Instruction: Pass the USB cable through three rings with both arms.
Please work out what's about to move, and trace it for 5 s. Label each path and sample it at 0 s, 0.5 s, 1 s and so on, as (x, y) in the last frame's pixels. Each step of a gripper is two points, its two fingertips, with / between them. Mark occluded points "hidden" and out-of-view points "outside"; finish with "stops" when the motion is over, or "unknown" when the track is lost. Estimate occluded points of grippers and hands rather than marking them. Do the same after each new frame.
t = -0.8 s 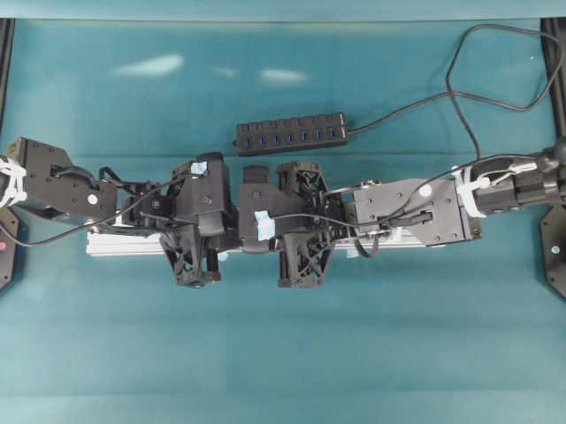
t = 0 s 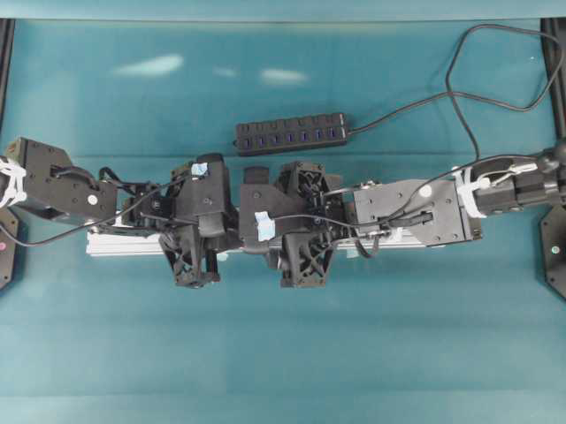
black USB cable: (458, 113) (455, 113) (452, 113) (448, 114) (444, 114) (440, 115) stops
robot's left gripper: (249, 229)/(250, 242) (245, 231)/(245, 244) (235, 233)/(235, 246) (230, 229)/(230, 242) (231, 225)/(232, 238) (229, 223)/(230, 237) stops
robot's right gripper: (261, 249)/(262, 219) (262, 259)/(263, 203) (269, 243)/(271, 185) (293, 231)/(297, 170) (331, 223)/(335, 161) (356, 222)/(361, 159) (368, 222)/(373, 158) stops

